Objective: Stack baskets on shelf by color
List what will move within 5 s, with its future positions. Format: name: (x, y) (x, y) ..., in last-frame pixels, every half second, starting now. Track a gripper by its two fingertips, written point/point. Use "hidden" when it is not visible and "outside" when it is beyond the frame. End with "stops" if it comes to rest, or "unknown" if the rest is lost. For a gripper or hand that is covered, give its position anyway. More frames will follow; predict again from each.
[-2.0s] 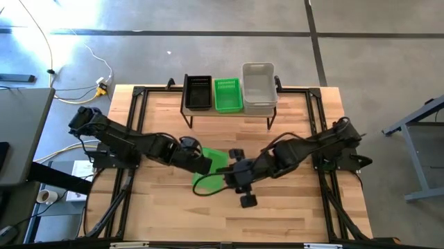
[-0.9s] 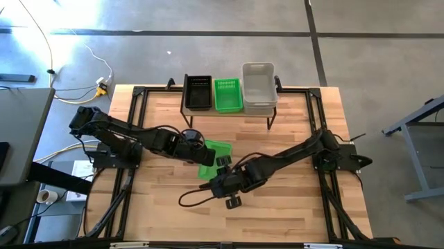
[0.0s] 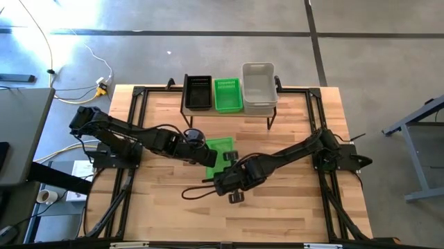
green plastic basket: (221, 158) (228, 154) (230, 129) (227, 96) (223, 91) (225, 91) (227, 92) stops
robot's left gripper: (207, 158)/(210, 158) (206, 151)/(211, 153) (202, 134)/(207, 138) (201, 128)/(205, 133) (197, 122)/(200, 126) (194, 114)/(197, 118) (194, 113)/(197, 118) (193, 111)/(196, 116) (193, 111)/(196, 116) (193, 112)/(195, 117) (181, 120)/(183, 126)
robot's right gripper: (224, 175)/(224, 175) (234, 171)/(234, 171) (235, 149)/(235, 149) (230, 116)/(230, 116) (227, 108)/(227, 108) (229, 107)/(229, 107) (232, 105)/(232, 105) (232, 103)/(232, 103) (232, 103)/(232, 98) (228, 104)/(228, 99) (236, 103)/(238, 98)

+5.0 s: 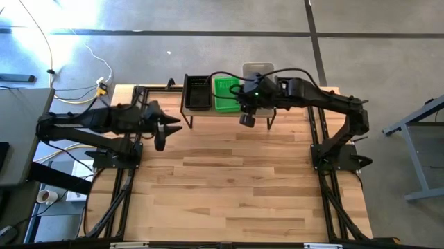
robot's left gripper: (181, 120)/(183, 126) (177, 130)/(178, 136) (172, 135)/(172, 141) (174, 143)/(174, 148) stops
robot's right gripper: (236, 103)/(238, 98) (238, 103)/(239, 98) (243, 99)/(245, 94) (270, 91)/(272, 86) (277, 113)/(280, 108) (283, 128)/(285, 124) (285, 135)/(285, 131) (281, 145)/(281, 141) stops

